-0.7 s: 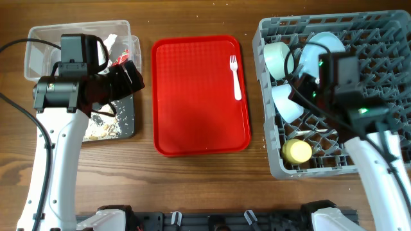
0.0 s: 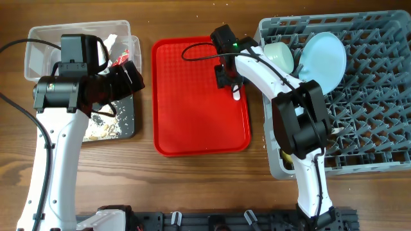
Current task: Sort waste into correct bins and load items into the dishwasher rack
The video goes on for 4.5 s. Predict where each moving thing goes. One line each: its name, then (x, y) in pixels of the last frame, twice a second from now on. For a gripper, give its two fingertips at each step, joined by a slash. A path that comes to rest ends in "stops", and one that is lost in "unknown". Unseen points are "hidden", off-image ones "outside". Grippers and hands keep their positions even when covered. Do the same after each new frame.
white plastic fork: (236, 77) (265, 94) (295, 111) (319, 125) stops
robot's left gripper: (110, 93)/(141, 78) (110, 93)/(141, 78) (110, 93)/(141, 78) (110, 93)/(141, 78) (110, 93)/(141, 78) (110, 93)/(141, 78) (110, 93)/(141, 78) (114, 108)/(148, 112) (124, 121)/(156, 127) (124, 121)/(156, 127)
robot's right gripper: (227, 83)/(241, 79) (231, 92)/(234, 91) (342, 117)/(346, 120) (326, 120)/(343, 132) (335, 143)/(380, 155) (284, 121)/(315, 117) stops

